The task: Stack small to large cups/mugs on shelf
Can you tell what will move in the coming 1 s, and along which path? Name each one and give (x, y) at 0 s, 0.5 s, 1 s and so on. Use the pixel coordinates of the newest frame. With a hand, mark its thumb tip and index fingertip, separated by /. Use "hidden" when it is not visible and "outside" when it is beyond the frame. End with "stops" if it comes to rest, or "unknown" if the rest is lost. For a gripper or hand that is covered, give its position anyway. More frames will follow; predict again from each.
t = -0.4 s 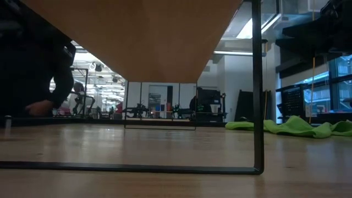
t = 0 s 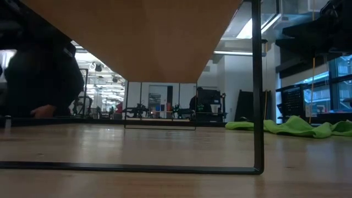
human hand: (31, 113)/(35, 117) (16, 111)/(18, 117) outside

